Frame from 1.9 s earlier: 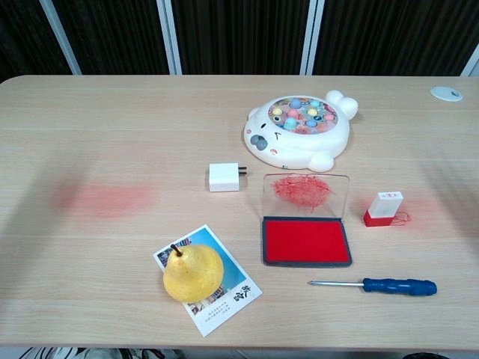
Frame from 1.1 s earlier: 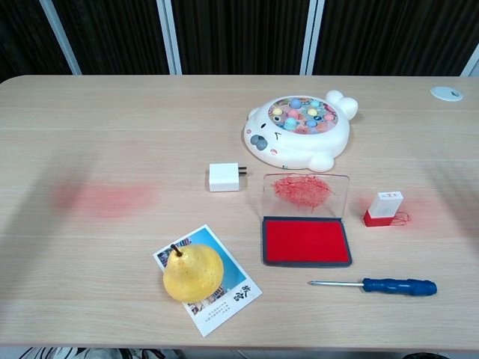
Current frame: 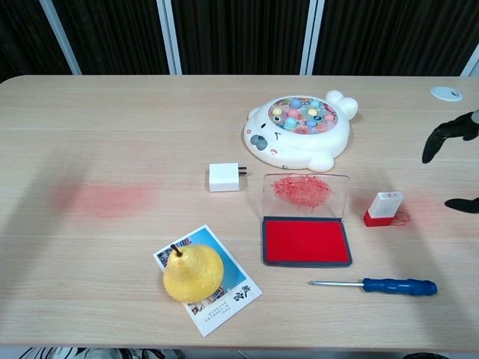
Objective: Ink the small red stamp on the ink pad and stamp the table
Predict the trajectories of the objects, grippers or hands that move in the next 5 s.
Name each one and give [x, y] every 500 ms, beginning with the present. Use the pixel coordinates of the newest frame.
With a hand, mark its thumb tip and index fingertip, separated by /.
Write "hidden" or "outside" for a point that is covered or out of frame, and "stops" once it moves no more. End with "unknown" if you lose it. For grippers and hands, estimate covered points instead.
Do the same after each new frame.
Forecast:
small white and red stamp: [383, 209] [383, 209] [383, 209] [383, 209] [384, 214] [385, 212] [358, 212] [321, 223] [307, 230] [307, 234] [303, 228]
right robot hand: [446, 203]/[425, 162] [406, 215]/[392, 185] [394, 218]/[381, 194] [385, 221]/[373, 203] [381, 222]/[375, 210] [377, 218]/[373, 207] [350, 218]/[345, 206] [312, 231]/[308, 218] [297, 238]/[294, 225] [297, 241]/[294, 227] [292, 235]/[289, 221]

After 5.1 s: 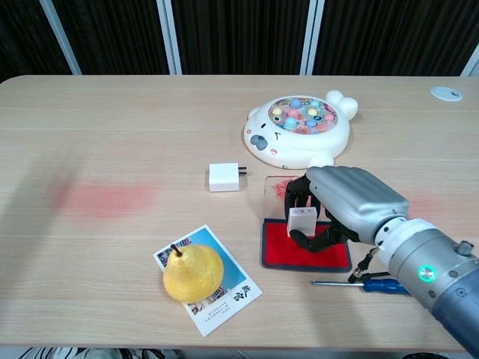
small white and red stamp: [302, 226] [308, 233] [307, 237] [332, 202] [421, 194] [411, 191] [394, 196] [389, 199] [391, 200] [394, 200] [396, 200]
right robot hand: [291, 233]/[288, 219] [297, 240]/[294, 227] [297, 245]/[294, 230] [322, 208]/[319, 195] [410, 198]/[406, 187] [401, 195]/[398, 184] [385, 199]/[383, 189] [380, 202]/[378, 192] [382, 203]/[380, 193] [385, 203]/[383, 194] [388, 203]/[386, 194]

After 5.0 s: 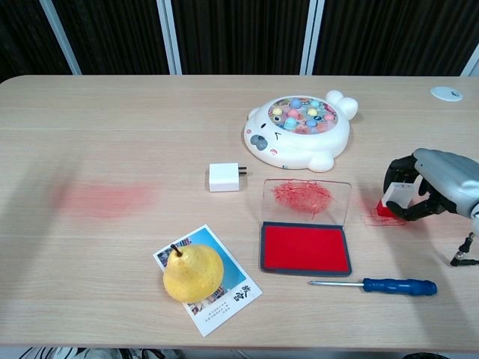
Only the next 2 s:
right robot hand: [388, 203]/[386, 194] [388, 209]/[388, 197] [388, 210]/[387, 199] [388, 219]/[381, 190] [397, 221]/[384, 158]

